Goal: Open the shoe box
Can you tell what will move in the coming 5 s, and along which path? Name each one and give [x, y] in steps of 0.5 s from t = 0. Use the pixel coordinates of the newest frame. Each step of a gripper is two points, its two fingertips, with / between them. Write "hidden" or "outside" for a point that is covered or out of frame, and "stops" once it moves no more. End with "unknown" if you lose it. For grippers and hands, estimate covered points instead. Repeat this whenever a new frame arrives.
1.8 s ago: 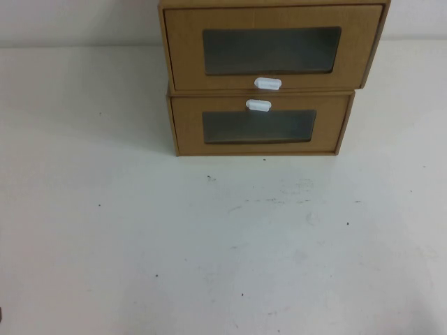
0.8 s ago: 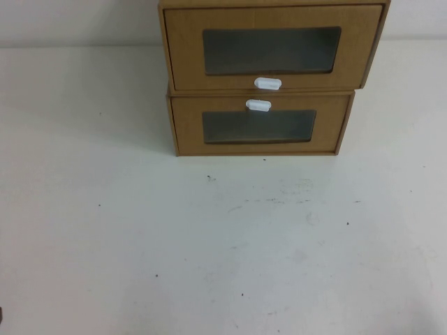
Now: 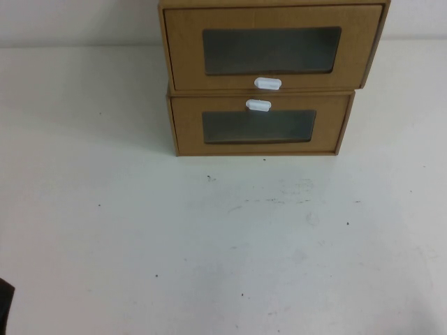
left gripper: [6, 281]/[14, 288] [47, 278]/[56, 291] [78, 94]/[75, 107] outside outside [242, 0]/[247, 1] stops

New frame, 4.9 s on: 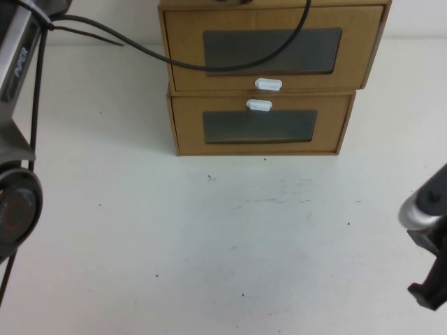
left gripper: [244, 1]/[250, 1] [244, 1]/[251, 1] [246, 1]/[252, 2] [261, 4]/[257, 10] [262, 6]/[258, 13] stops
right gripper: outside [346, 141]/[342, 164] [307, 123]/[303, 146] [296, 101]/[291, 122] [279, 87]/[274, 106] [275, 80]/[271, 99] [275, 75]/[271, 94] [275, 73]/[271, 90] [274, 74]/[271, 89] [273, 77]/[271, 88] [274, 79]/[271, 89]

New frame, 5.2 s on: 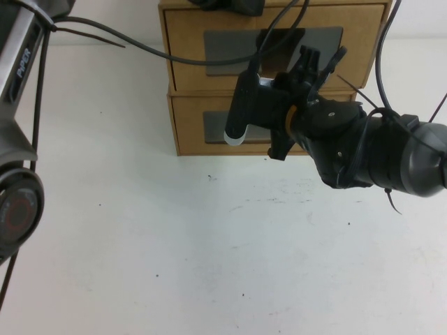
brown cardboard shoe box drawer: [272, 47] [273, 48] [274, 49] [278, 53] [293, 71] [304, 102] [309, 128] [306, 131] [303, 135] stops
left gripper: [264, 9]/[260, 15] [265, 9]/[260, 16] [265, 10]/[261, 16] [267, 9]/[263, 16] [273, 7]/[268, 14] [273, 8]/[268, 15] [274, 8]/[269, 15] outside outside outside outside
right gripper: [274, 80]/[272, 89] [274, 80]/[272, 90] [274, 81]/[272, 90] [278, 88]/[276, 98] [298, 127]/[296, 137] [311, 188]/[309, 198] [331, 235]/[328, 245] outside outside outside outside

